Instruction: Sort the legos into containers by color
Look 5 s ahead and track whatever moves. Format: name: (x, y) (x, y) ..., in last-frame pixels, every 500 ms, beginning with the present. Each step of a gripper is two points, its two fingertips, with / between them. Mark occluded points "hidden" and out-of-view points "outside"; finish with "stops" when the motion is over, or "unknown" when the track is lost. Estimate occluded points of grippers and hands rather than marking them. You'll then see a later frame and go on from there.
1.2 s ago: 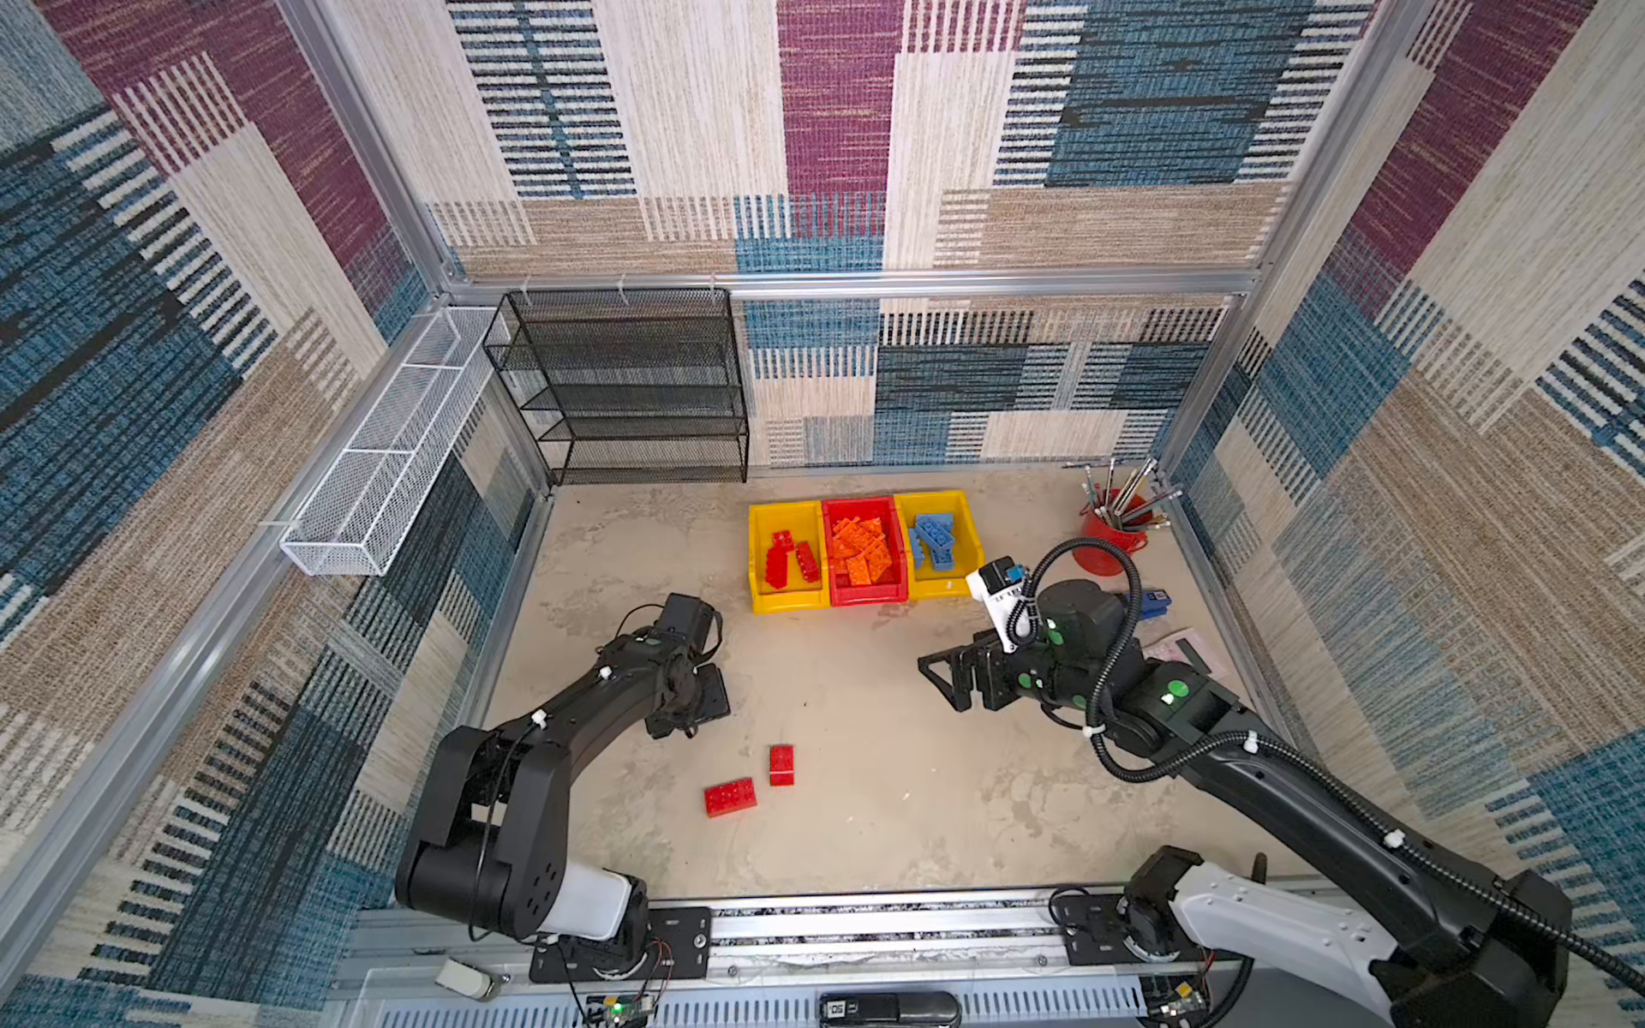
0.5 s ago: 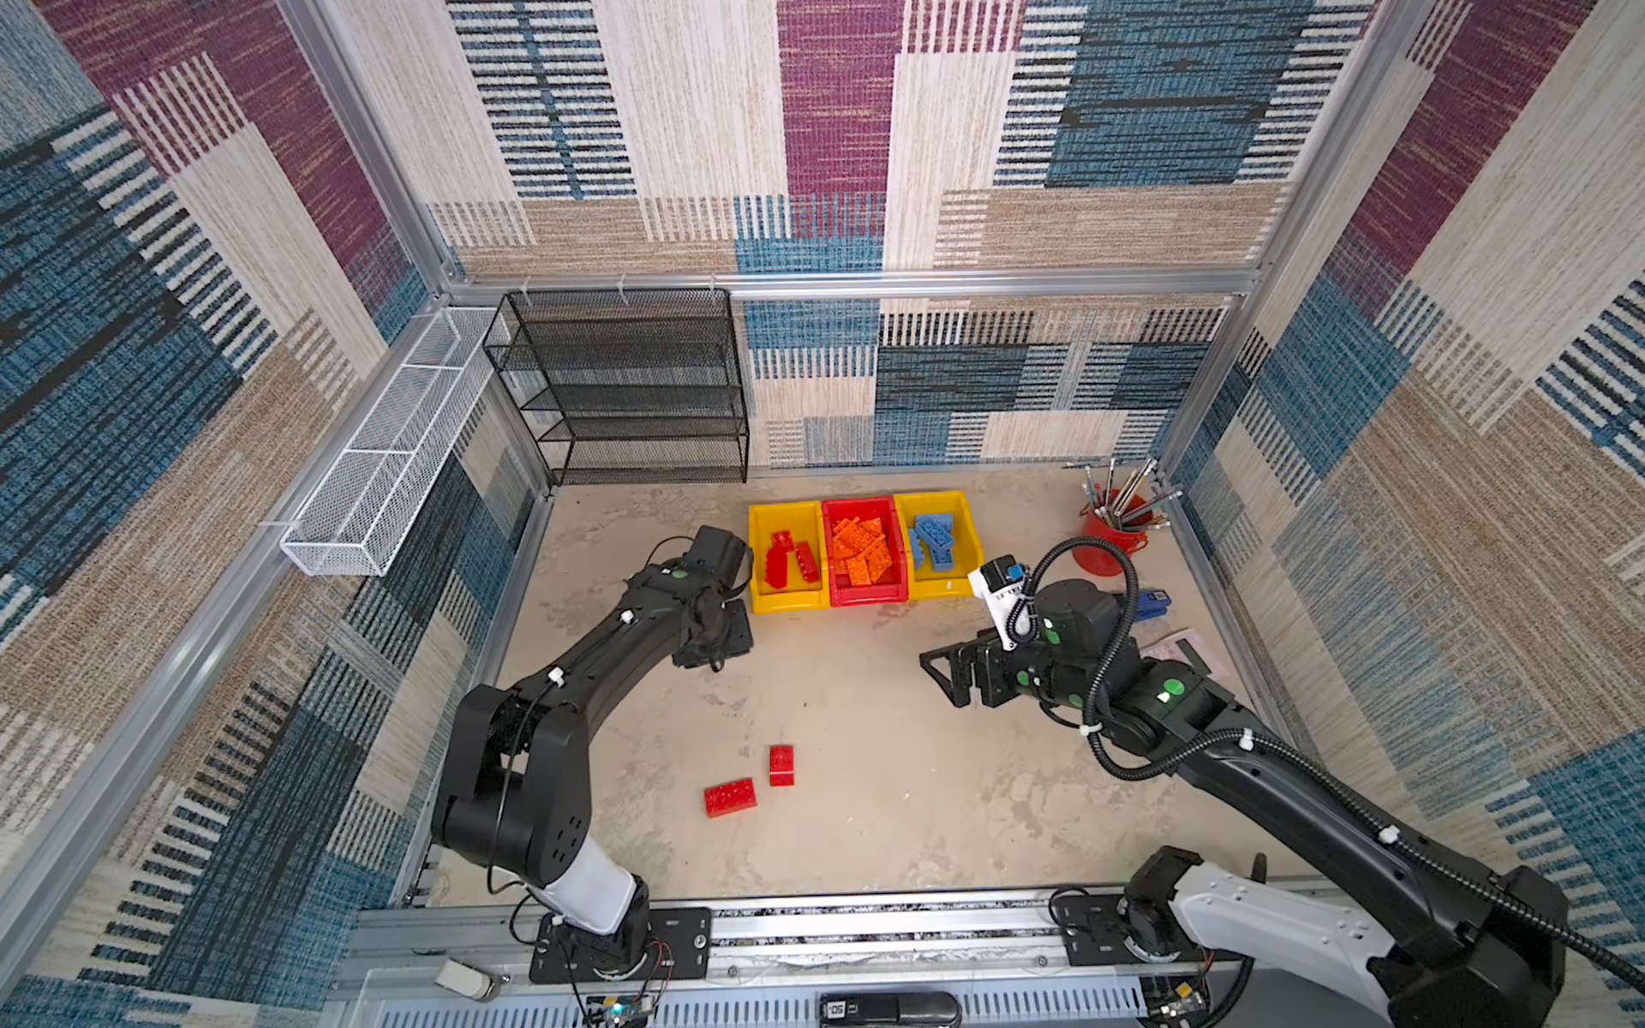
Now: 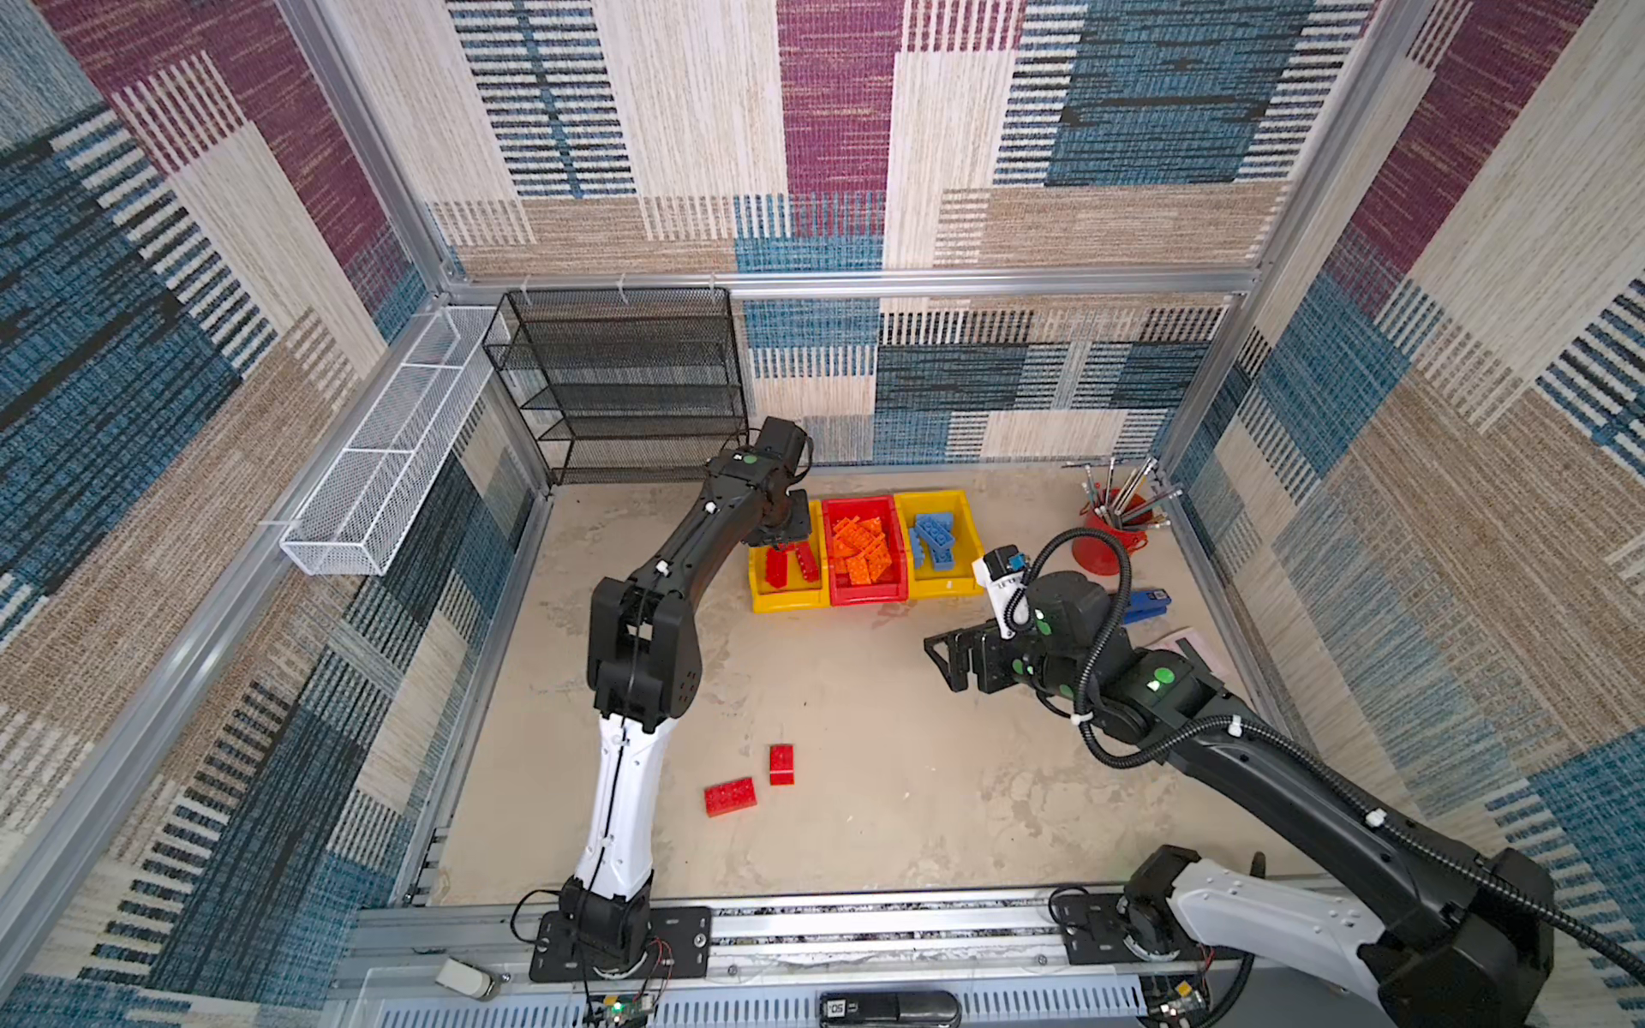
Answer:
long red lego brick: (730, 797) (730, 797) (730, 797) (730, 797) hidden hidden hidden hidden hidden (792, 573) (792, 573)
left gripper: (781, 550)/(779, 532) (777, 580)/(772, 547) (723, 721)/(717, 682) (717, 816)/(717, 773) (719, 834)/(722, 795) (742, 759)/(741, 731) (781, 624)/(778, 602) (788, 583)/(785, 556) (777, 607)/(776, 570) (754, 784)/(769, 744) (766, 792)/(774, 763)
right gripper: (925, 642)/(956, 689) (925, 645)/(958, 691) (920, 657)/(960, 705) (920, 667)/(964, 717) (922, 671)/(965, 721) (923, 670)/(965, 719) (921, 648)/(959, 698) (923, 634)/(959, 687) (928, 632)/(965, 686) (936, 666)/(977, 720) (936, 673)/(977, 730)

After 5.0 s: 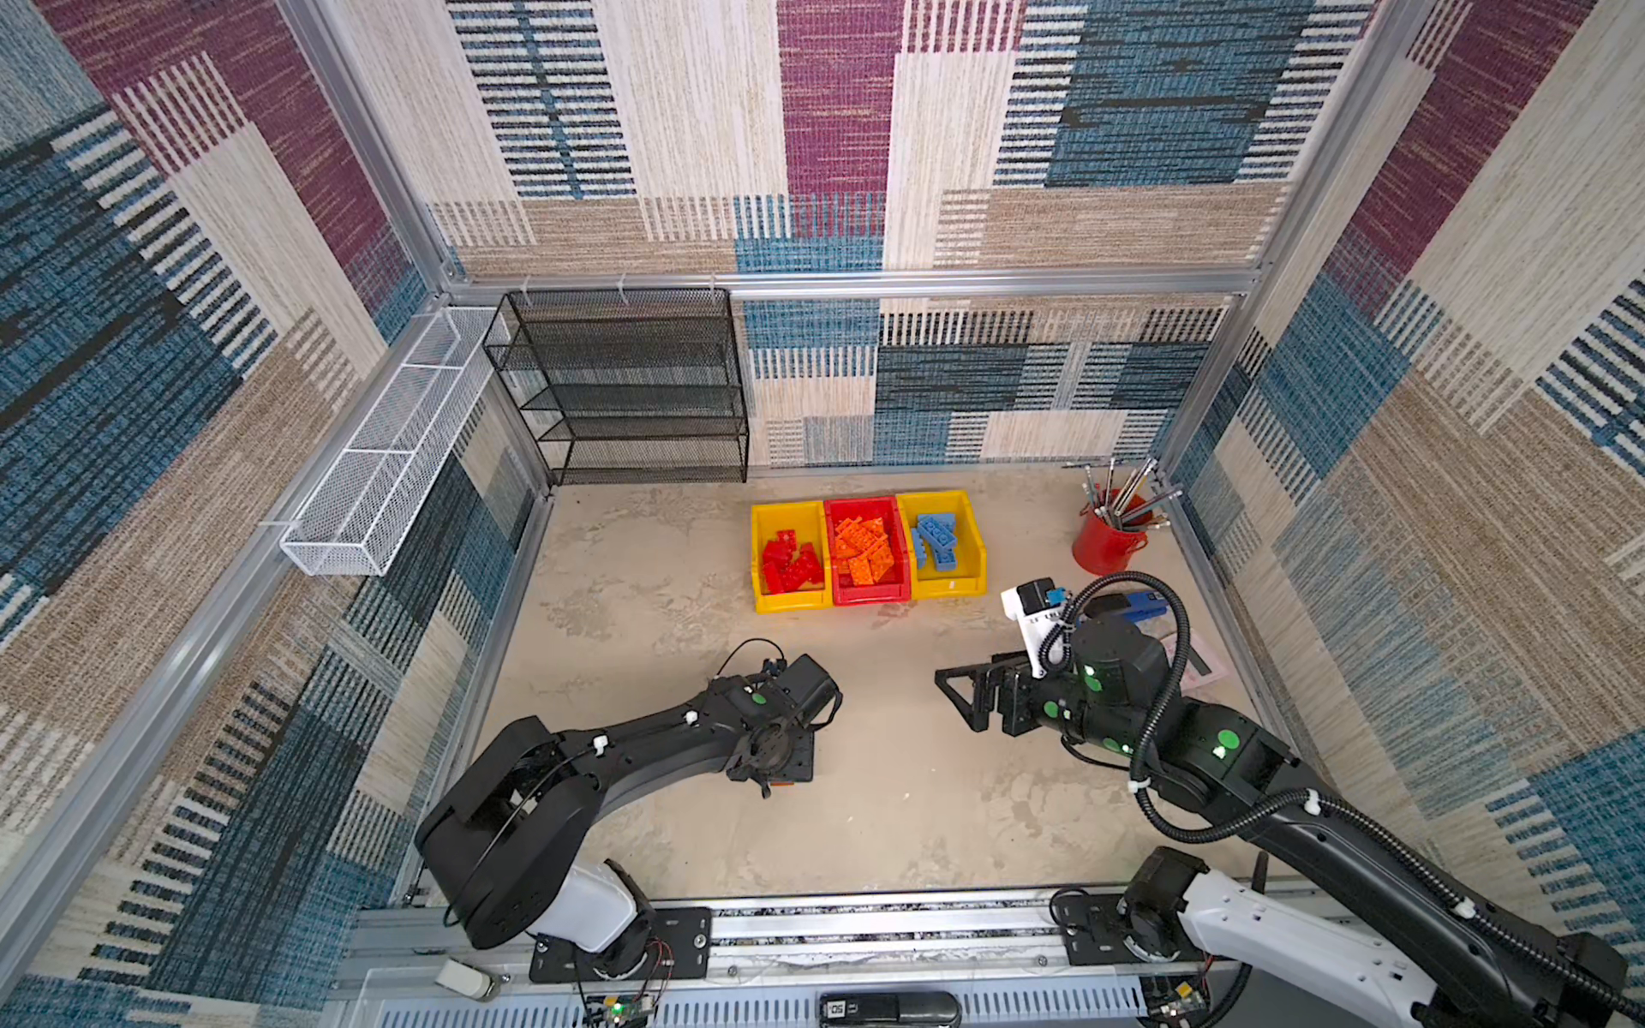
left gripper: (766, 792)/(774, 763) (781, 727)/(784, 702) (790, 629)/(793, 607) (783, 569)/(789, 546) (727, 631)/(743, 592) (657, 653)/(710, 625) (589, 648)/(689, 637) (579, 636)/(662, 618) (604, 617)/(676, 607) stops
right gripper: (936, 673)/(977, 730) (941, 663)/(979, 720) (945, 632)/(976, 684) (952, 609)/(977, 659) (969, 609)/(991, 662) (1000, 608)/(1010, 661) (1033, 607)/(1028, 658) (1062, 597)/(1052, 647) stops

